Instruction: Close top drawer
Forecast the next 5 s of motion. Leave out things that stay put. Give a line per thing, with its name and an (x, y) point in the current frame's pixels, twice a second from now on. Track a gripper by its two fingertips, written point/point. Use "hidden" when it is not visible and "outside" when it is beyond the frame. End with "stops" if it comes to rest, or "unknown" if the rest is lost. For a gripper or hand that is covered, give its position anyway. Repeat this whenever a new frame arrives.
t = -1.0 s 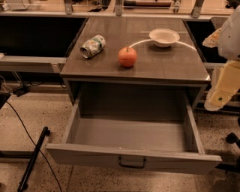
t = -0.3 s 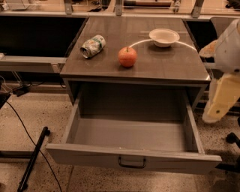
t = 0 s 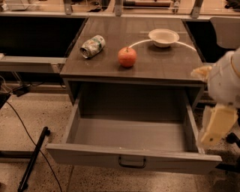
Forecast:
grey top drawer with black handle: (133, 129) (133, 129) (133, 129) (133, 129) (133, 129) (133, 129) (133, 128) (133, 126) (134, 124) (133, 116) (133, 116)
robot gripper: (192, 74)/(201, 145) (171, 125)/(174, 165) (162, 151)/(163, 173) (160, 165)/(161, 175) (158, 171)/(160, 177) (157, 171)/(158, 178) (153, 169)/(154, 174) (148, 165)/(149, 169) (144, 161)/(144, 165) (139, 152)/(139, 155) (141, 148)/(142, 151)

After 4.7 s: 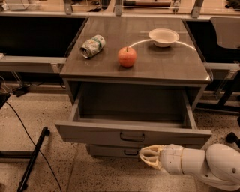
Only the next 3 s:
grey top drawer with black handle: (133, 116) (133, 116) (134, 113) (134, 110) (134, 105) (134, 102) (134, 101)
robot gripper: (140, 152)/(140, 155) (142, 146)/(143, 149) (144, 138)/(144, 141) (142, 129)/(142, 132) (139, 119)/(139, 122) (136, 112)/(136, 115) (136, 112)/(136, 114)

